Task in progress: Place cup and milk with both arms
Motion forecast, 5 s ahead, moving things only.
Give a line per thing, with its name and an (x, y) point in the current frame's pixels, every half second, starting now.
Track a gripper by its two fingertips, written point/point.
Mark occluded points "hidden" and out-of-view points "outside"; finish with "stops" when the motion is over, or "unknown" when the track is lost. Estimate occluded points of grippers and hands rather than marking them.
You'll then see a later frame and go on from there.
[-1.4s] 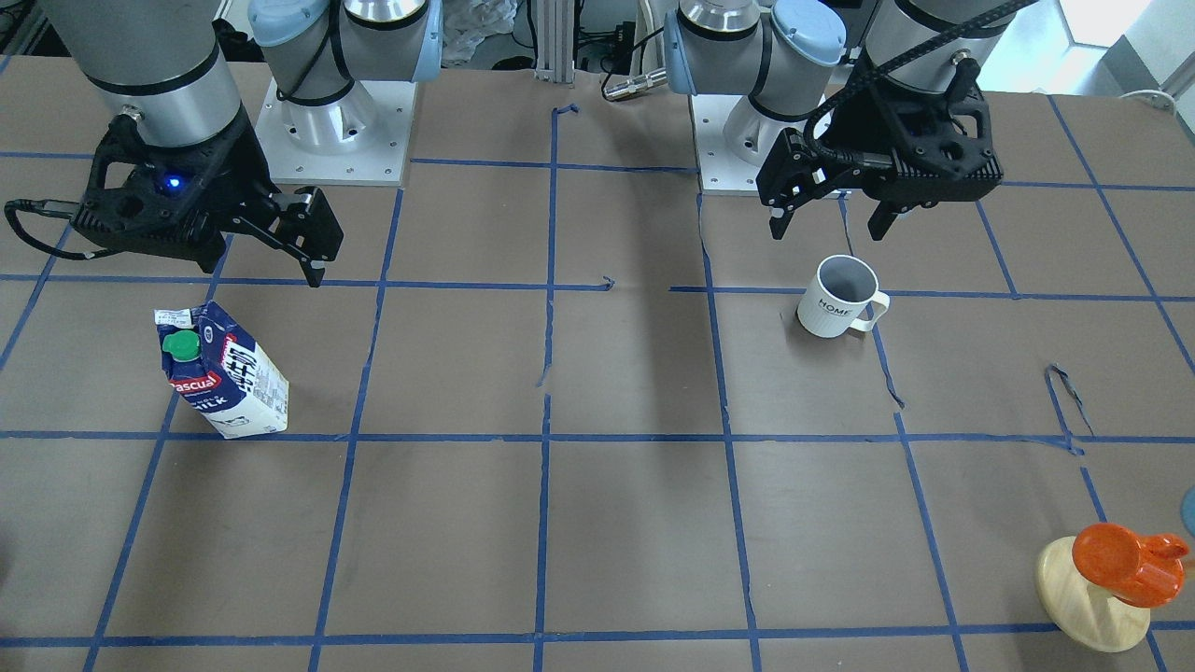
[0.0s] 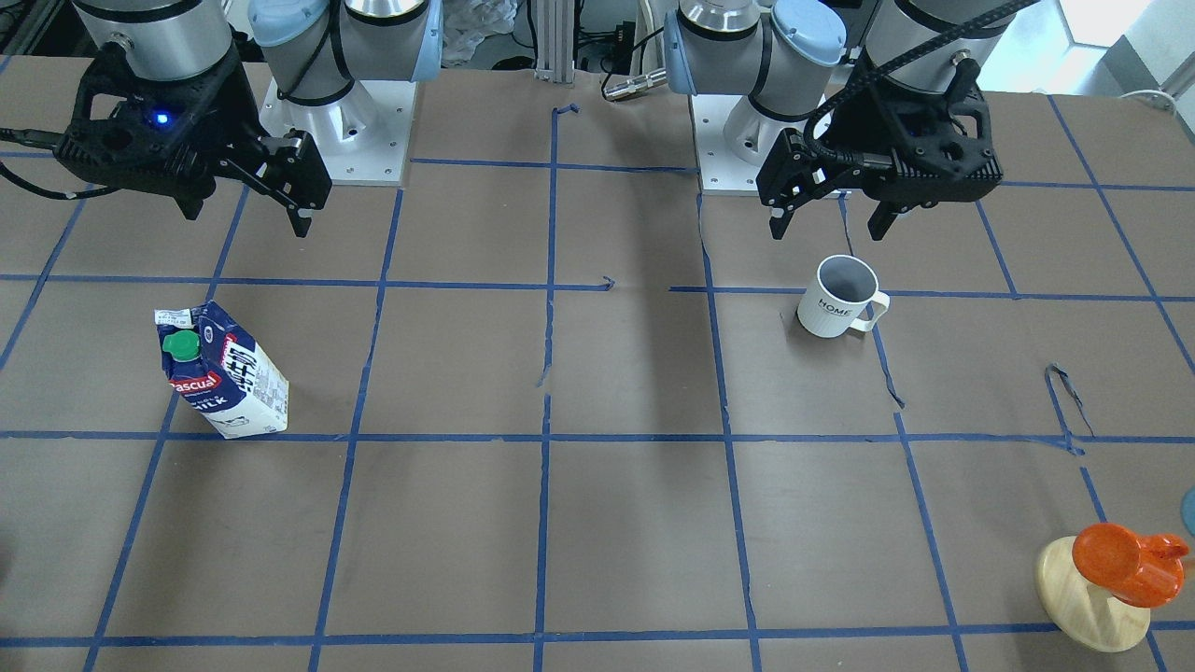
robot's left gripper: (868, 233)/(778, 233) (868, 233)/(778, 233) (868, 233)/(778, 233) (868, 233)/(778, 233) (868, 233)/(778, 232) (864, 232)/(776, 232) (853, 234)/(769, 234) (860, 249)/(788, 254) (852, 267)/(786, 268) (843, 275)/(781, 272) (830, 278)/(787, 276)
robot's right gripper: (297, 227)/(198, 209) (289, 230)/(187, 212) (297, 266)/(196, 249) (319, 278)/(222, 265) (320, 309)/(224, 297) (299, 341)/(205, 327) (294, 345)/(203, 330) (241, 349)/(149, 339) (190, 352)/(100, 349) (210, 345)/(127, 344) (229, 341)/(150, 341)

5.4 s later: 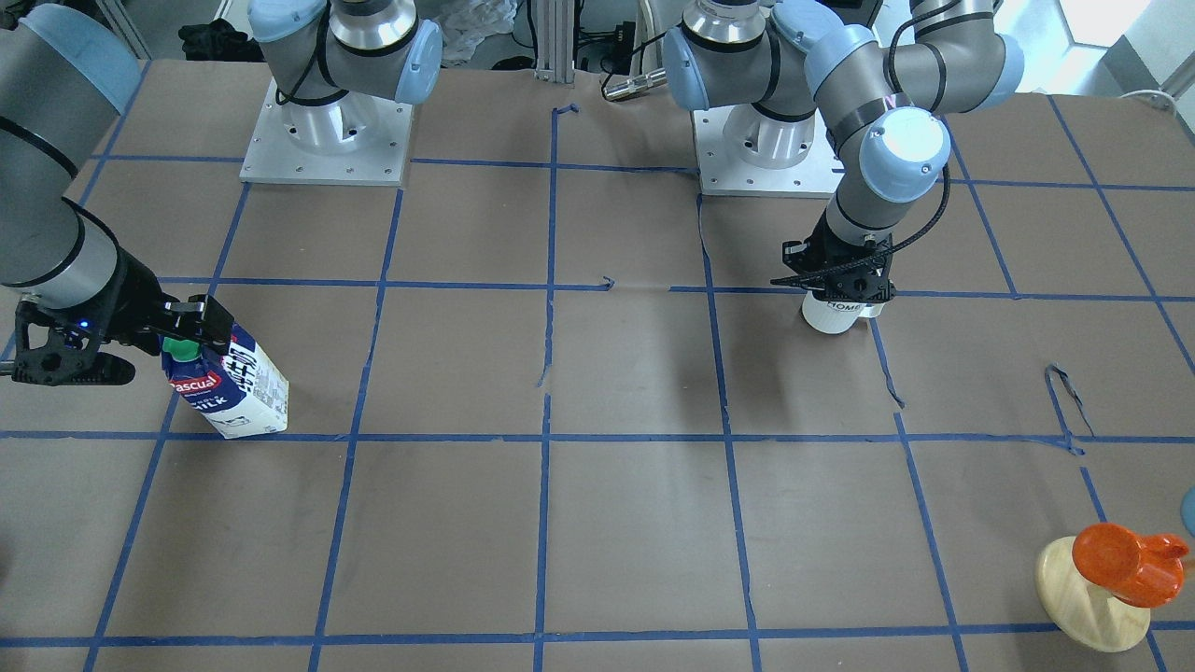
blue and white milk carton: (224, 375) (215, 383) (213, 389) (227, 391) (241, 394) (256, 392) (278, 400) (301, 409) (360, 440) (419, 469) (439, 476)
white mug: (840, 297) (838, 312) (807, 340) (705, 400) (603, 459) (559, 487) (544, 492) (534, 493) stops
robot's left gripper: (817, 281)/(814, 281) (829, 294)/(825, 294) (781, 320)/(778, 321) (681, 373)/(677, 374) (577, 437)/(573, 438) (520, 476)/(516, 477) (503, 474)/(495, 476) (539, 463)/(469, 478) (659, 425)/(573, 436) (765, 316)/(684, 315) (805, 265)/(723, 266)
robot's right gripper: (225, 346)/(159, 345) (205, 355)/(172, 355) (193, 361)/(159, 361) (199, 361)/(165, 361) (227, 364)/(194, 362) (246, 362)/(213, 359) (257, 363)/(224, 360) (284, 373)/(250, 371) (349, 404)/(315, 402) (414, 434)/(380, 431) (444, 445)/(411, 442)

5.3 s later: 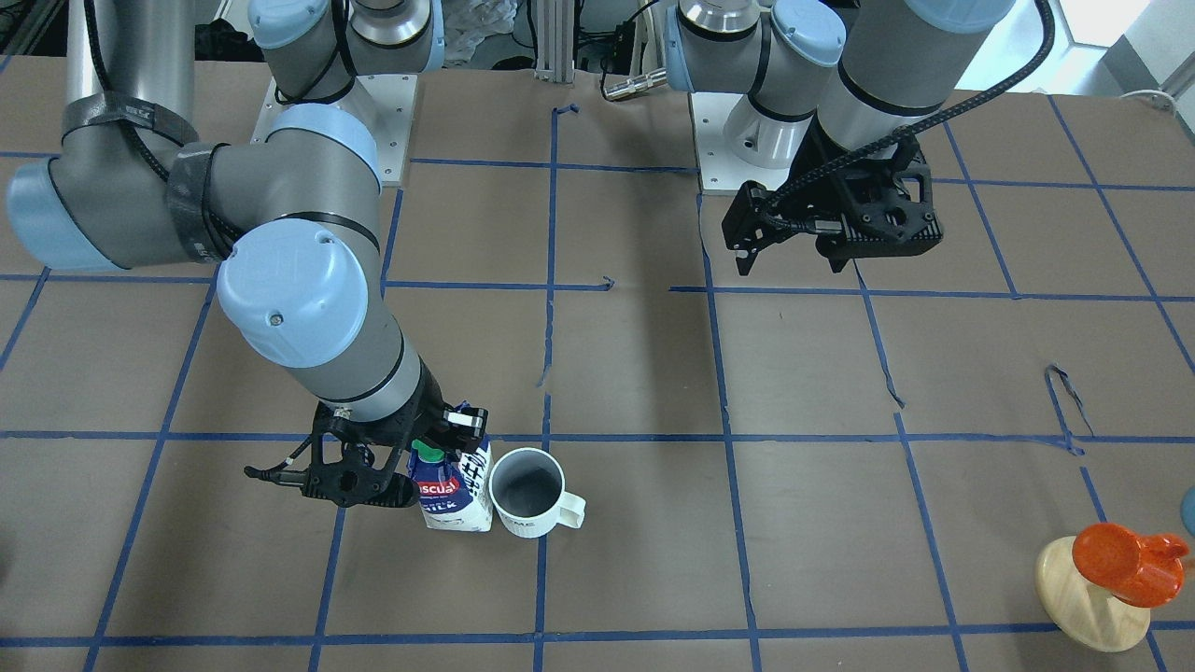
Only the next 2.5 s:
robot's right gripper: (452, 448)/(420, 444) (456, 452)/(423, 449) (471, 451)/(398, 443) (441, 397)/(355, 388) (381, 332)/(289, 318) (318, 310)/(222, 296)

